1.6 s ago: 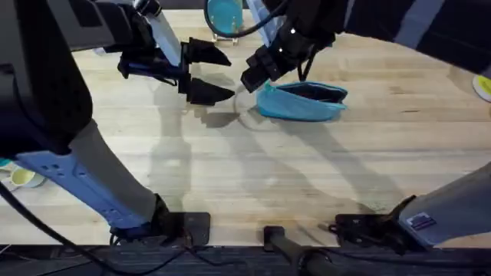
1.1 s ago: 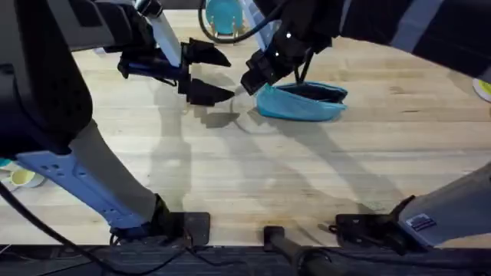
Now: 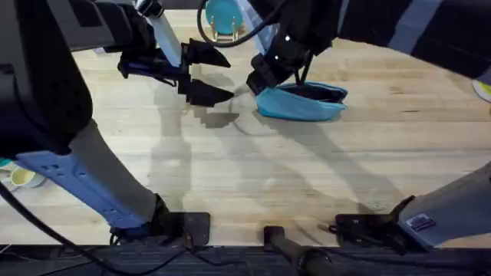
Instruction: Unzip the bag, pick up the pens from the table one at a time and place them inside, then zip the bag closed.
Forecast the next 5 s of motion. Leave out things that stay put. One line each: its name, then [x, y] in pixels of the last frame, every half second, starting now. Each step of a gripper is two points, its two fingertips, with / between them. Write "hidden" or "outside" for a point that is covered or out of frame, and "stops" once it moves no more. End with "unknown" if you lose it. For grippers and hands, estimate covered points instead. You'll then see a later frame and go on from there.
robot's left gripper: [230, 66]/[233, 91] [230, 66]/[233, 91] [230, 66]/[233, 91] [230, 66]/[233, 91] [230, 66]/[233, 91] [242, 71]/[243, 97] [252, 79]/[250, 106] [261, 81]/[258, 109] [266, 80]/[264, 106] [267, 85]/[265, 104] [266, 94]/[266, 94]
robot's right gripper: [262, 85]/[275, 76] [266, 86]/[273, 81] [267, 86]/[267, 86] [267, 78]/[268, 78] [267, 75]/[267, 75] [272, 71]/[272, 71] stops

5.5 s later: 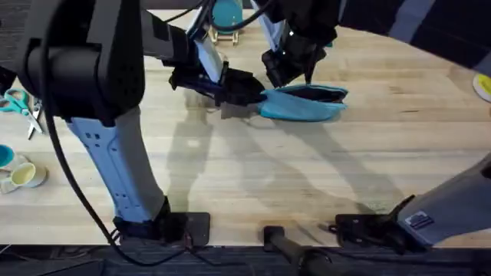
robot's right gripper: [285, 79]/[285, 79] [289, 79]/[289, 79] [299, 78]/[299, 77] [302, 76]/[302, 76] [316, 80]/[317, 80] [321, 79]/[322, 79] [338, 72]/[338, 72] [348, 78]/[348, 78] [361, 79]/[361, 79] [365, 86]/[365, 86] [388, 87]/[388, 87]

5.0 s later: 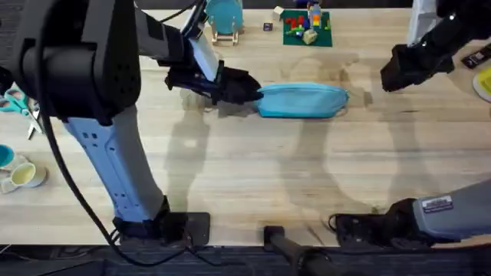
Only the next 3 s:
robot's left gripper: [262, 91]/[262, 91] [262, 91]/[262, 91] [262, 91]/[262, 91] [262, 91]/[262, 91] [260, 79]/[259, 102] [253, 76]/[253, 98] [248, 69]/[247, 99]
robot's right gripper: [388, 87]/[388, 87] [405, 72]/[405, 72] [411, 69]/[436, 69] [389, 81]/[437, 75] [384, 84]/[432, 76] stops

